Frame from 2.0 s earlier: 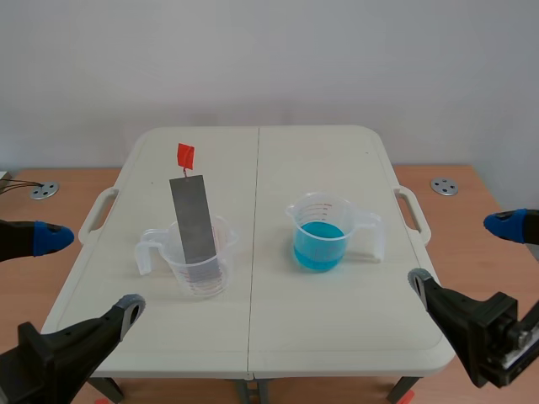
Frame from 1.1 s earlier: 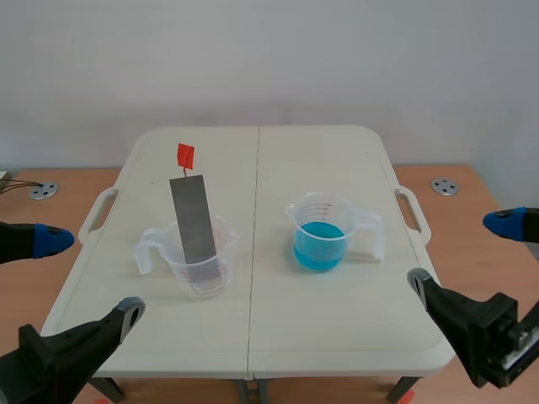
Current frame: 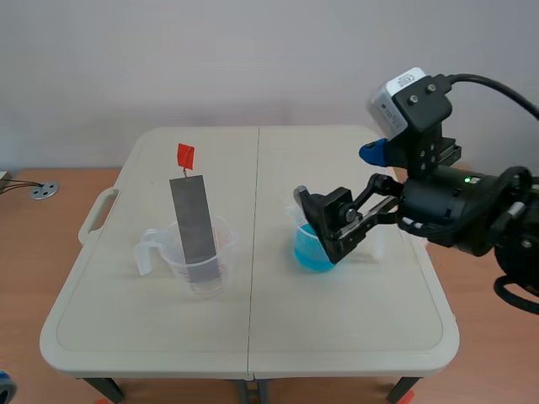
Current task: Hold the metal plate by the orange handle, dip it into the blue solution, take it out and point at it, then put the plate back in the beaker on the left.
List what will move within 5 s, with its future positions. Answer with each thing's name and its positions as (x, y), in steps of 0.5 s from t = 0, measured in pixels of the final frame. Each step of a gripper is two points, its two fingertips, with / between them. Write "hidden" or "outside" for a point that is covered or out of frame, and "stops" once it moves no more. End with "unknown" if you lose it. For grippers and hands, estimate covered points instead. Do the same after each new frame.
metal plate with orange handle: (195, 219) (195, 219) (195, 219) (195, 219) (195, 219) (194, 220) (193, 219) (191, 212) (181, 212) (175, 196) (177, 175)
robot's left gripper: (8, 386)/(8, 386) outside outside outside outside outside outside outside outside outside (5, 402)/(5, 402)
robot's right gripper: (306, 191)/(367, 156) (240, 184)/(295, 153) (183, 176)/(237, 144) (166, 178)/(215, 148) (175, 170)/(204, 152) (182, 163)/(196, 154) (186, 160)/(191, 156) (176, 158)/(178, 157) (179, 159)/(181, 158) (173, 150)/(175, 148) (173, 106)/(175, 104)

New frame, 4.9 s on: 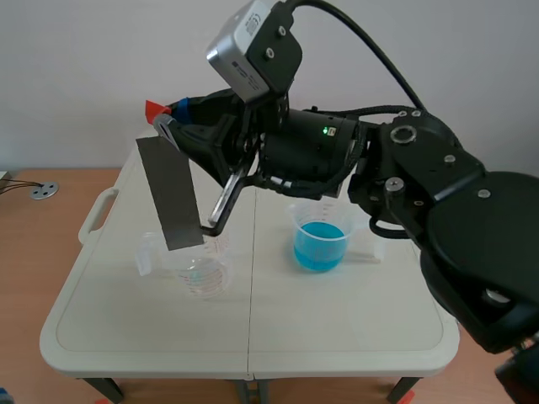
metal plate with orange handle: (170, 183) (218, 129) (276, 111) (332, 97) (352, 101) (349, 107) stops
robot's left gripper: (5, 401)/(5, 401) (5, 402)/(5, 402) (13, 375)/(13, 375) (64, 244)/(64, 244) (144, 184)/(144, 184) (207, 176)/(207, 176) (270, 165)/(270, 165) (293, 180)/(293, 180) (294, 180)/(294, 180) (267, 174)/(267, 174) (160, 190)/(160, 190)
robot's right gripper: (168, 117)/(169, 116) (222, 54)/(223, 52) (302, 28)/(303, 26) (366, 5)/(368, 4) (372, 24)/(373, 23) (373, 31)/(374, 30) stops

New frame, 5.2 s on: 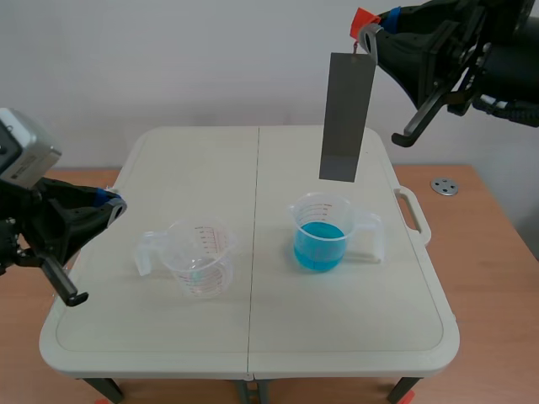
metal plate with orange handle: (347, 105) (345, 107) (342, 129) (332, 172) (320, 210) stops
robot's left gripper: (117, 205)/(117, 205) (13, 276)/(13, 276) outside outside outside outside outside outside outside stops
robot's right gripper: (373, 29)/(374, 27) (367, 31)/(369, 30) (362, 59)/(363, 58) (347, 123)/(348, 122) (330, 164)/(331, 163) (329, 170)/(330, 169) (329, 170)/(330, 169) (329, 170)/(330, 169) (329, 170)/(330, 169) (329, 170)/(330, 169) (327, 165)/(329, 164)

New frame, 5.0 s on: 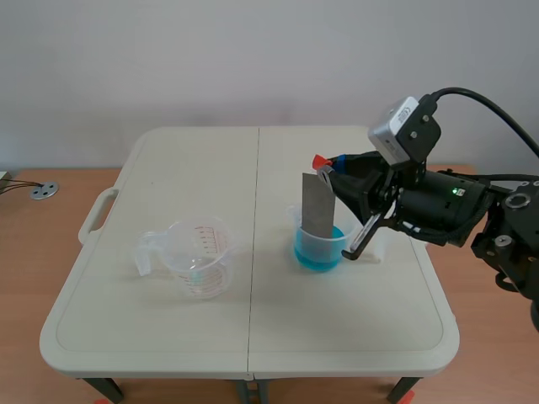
metal plate with orange handle: (318, 211) (324, 177) (333, 140) (337, 114) (332, 110) (332, 109) (334, 109) (334, 109) (332, 109) (333, 109) (326, 109)
robot's left gripper: outside outside outside (62, 228)/(62, 228) (157, 196)/(157, 196) (238, 182)/(238, 182) (290, 175)/(290, 175) (297, 170)/(297, 170) (297, 170)/(297, 170) (237, 193)/(237, 193) (136, 194)/(136, 194)
robot's right gripper: (327, 165)/(329, 164) (340, 129)/(341, 128) (352, 86)/(354, 84) (358, 46)/(359, 45) (357, 39)/(359, 37) stops

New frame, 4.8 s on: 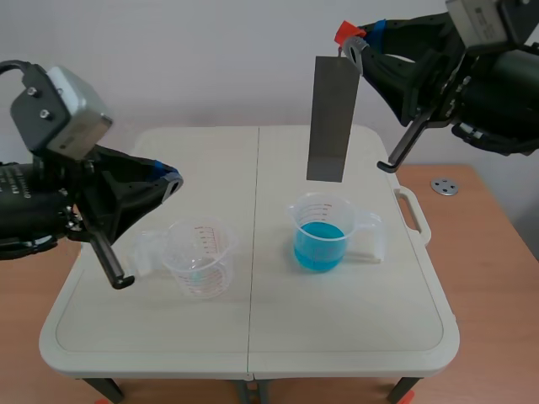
metal plate with orange handle: (333, 109) (315, 111) (297, 113) (237, 105) (183, 129) (151, 145) (160, 157) (173, 184) (185, 207) (186, 230) (190, 237)
robot's left gripper: (178, 179)/(178, 179) (73, 224)/(73, 224) outside outside outside stops
robot's right gripper: (357, 38)/(359, 36) (357, 38)/(359, 36) (319, 39)/(320, 37) (240, 28)/(241, 26) (169, 53)/(170, 50) (140, 65)/(141, 63) (153, 89)/(155, 87) (166, 119)/(167, 117) (179, 150)/(180, 148) (178, 178)/(179, 176) (188, 190)/(189, 189)

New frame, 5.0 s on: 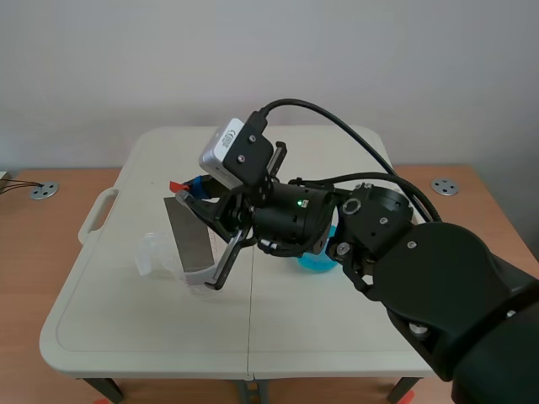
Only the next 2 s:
metal plate with orange handle: (190, 237) (194, 228) stops
robot's left gripper: outside outside outside outside/(72, 281) (82, 206)/(145, 265)
robot's right gripper: (188, 190)/(189, 189) (182, 204)/(209, 165) (196, 180)/(237, 136) (271, 211)/(323, 151) (365, 229)/(428, 172)

